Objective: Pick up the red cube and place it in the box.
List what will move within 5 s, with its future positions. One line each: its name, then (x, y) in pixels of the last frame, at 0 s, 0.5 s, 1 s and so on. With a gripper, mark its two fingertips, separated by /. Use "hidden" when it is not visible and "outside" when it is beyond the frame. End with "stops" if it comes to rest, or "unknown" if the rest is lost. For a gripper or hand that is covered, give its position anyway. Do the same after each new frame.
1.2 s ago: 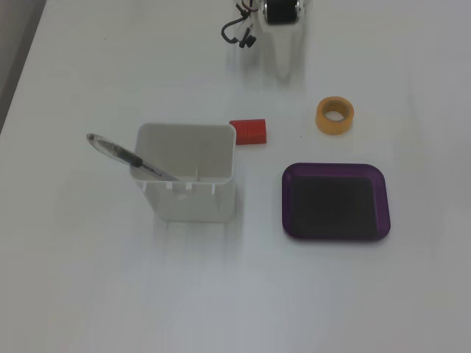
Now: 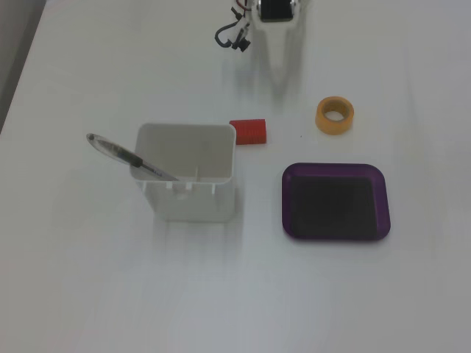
red block: (248, 132) (248, 132) (248, 132) (248, 132) (248, 132) (248, 129) (247, 118) (271, 95) (320, 88) (321, 127) (302, 160)
gripper: (277, 76)/(277, 76) (263, 71)/(260, 73) (264, 85)/(260, 94) (259, 98)/(259, 109) (259, 108)/(258, 127) (241, 114)/(239, 132) (259, 115)/(259, 120) (284, 87)/(285, 92) (340, 80)/(341, 85) (359, 123)/(359, 129) (328, 157)/(327, 163)

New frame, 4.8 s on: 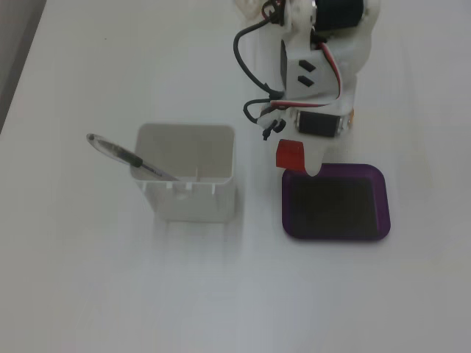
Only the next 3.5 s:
red block: (297, 157) (315, 165) (330, 172) (332, 174) (333, 178) stops
gripper: (326, 155)/(325, 160) (347, 155)/(346, 160) (355, 173)/(355, 179) (351, 167)/(351, 175) (350, 152)/(350, 181) (348, 75)/(348, 101) (325, 24)/(323, 41) (299, 53)/(296, 65)

